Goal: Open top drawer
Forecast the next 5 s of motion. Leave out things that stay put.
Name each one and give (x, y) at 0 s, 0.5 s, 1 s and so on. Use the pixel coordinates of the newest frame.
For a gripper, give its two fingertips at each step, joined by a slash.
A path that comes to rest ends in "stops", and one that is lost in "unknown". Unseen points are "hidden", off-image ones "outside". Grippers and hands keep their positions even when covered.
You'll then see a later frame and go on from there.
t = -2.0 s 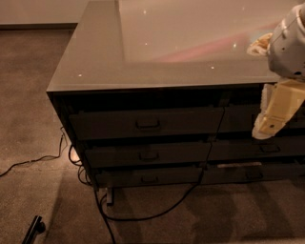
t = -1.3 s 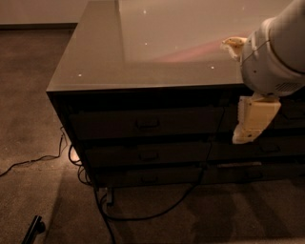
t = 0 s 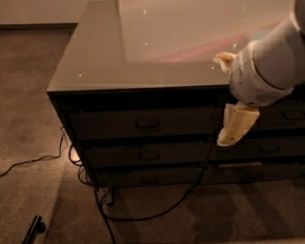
robot gripper: (214, 60)/(220, 144) (185, 70)/(188, 146) (175, 79)/(179, 149) (175, 87)/(180, 153) (171, 96)/(178, 157) (167, 103)/(174, 160) (165, 107)/(171, 162) (165, 103)/(168, 156) (164, 102)/(166, 153) (163, 102)/(165, 152) (164, 100)/(164, 150)

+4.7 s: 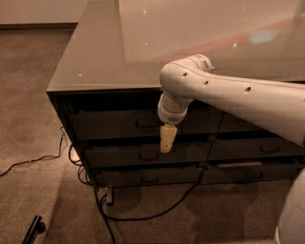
gray drawer with metal handle: (147, 121) (147, 121) (147, 121) (147, 121) (147, 121) (147, 123) (147, 128) stops
robot gripper: (163, 102)/(164, 152) (165, 100)/(165, 149) (168, 99)/(167, 147) (166, 98)/(165, 145) (162, 102)/(161, 142) (162, 114)/(162, 135) (163, 122)/(163, 132) (163, 125)/(163, 134) (163, 125)/(163, 135) (162, 119)/(161, 138) (163, 110)/(163, 146)

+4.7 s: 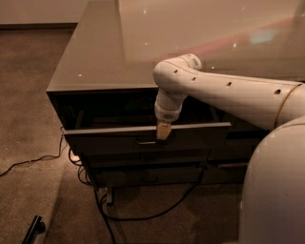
gray drawer with metal handle: (147, 129) (147, 129) (147, 129) (148, 133) (149, 143) (148, 142) (148, 141) (148, 137) (148, 134) stops
green chip bag: (146, 100) (146, 100) (146, 100) (146, 104) (148, 117) (147, 116) (147, 114) (147, 109) (146, 107) stops
robot gripper: (161, 116)/(161, 139) (164, 106)/(165, 150) (168, 108)/(169, 156) (173, 121)/(173, 160) (176, 143)/(177, 163) (176, 143)/(176, 161) (176, 144)/(176, 159) (175, 133)/(175, 161) (173, 120)/(176, 172) (175, 123)/(178, 174) (172, 130)/(178, 174)

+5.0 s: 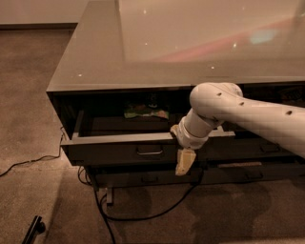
gray drawer with metal handle: (148, 134) (148, 137) (148, 140) (149, 145) (149, 146) (149, 146) (149, 146) (149, 146) (149, 147) (149, 151) (150, 164)
green chip bag: (146, 107) (147, 109) (147, 113) (148, 118) (148, 119) (148, 119) (148, 119) (148, 119) (148, 120) (149, 126) (150, 140)
robot gripper: (172, 130)/(178, 174) (173, 135)/(176, 169) (173, 141)/(176, 157) (174, 149)/(177, 163) (174, 151)/(177, 165) (174, 146)/(179, 169) (173, 134)/(184, 183) (174, 137)/(187, 190) (175, 147)/(185, 194) (178, 163)/(184, 196) (182, 186)/(184, 199)

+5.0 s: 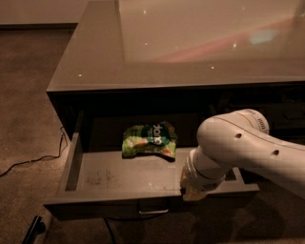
robot gripper: (182, 186)/(184, 199) (182, 188)/(185, 201) (182, 187)/(184, 200) (180, 172)/(190, 212) (179, 157)/(195, 224) (178, 152)/(193, 218) (176, 147)/(188, 204) (178, 160)/(183, 185) (183, 168)/(184, 173) (186, 168)/(188, 173) (189, 170)/(191, 175)

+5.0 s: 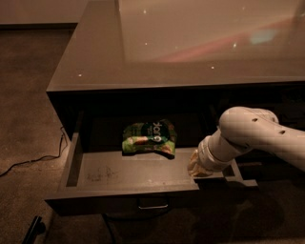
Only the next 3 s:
gray drawer with metal handle: (150, 162) (150, 165) (151, 171) (152, 175) (152, 177) stops
green chip bag: (150, 138) (150, 142) (150, 148) (151, 152) (151, 154) stops
robot gripper: (189, 170)/(191, 175) (187, 177)/(189, 182) (188, 185)/(190, 191) (189, 192)/(192, 198) (191, 194)/(193, 200) (191, 191)/(193, 202) (189, 180)/(193, 205)

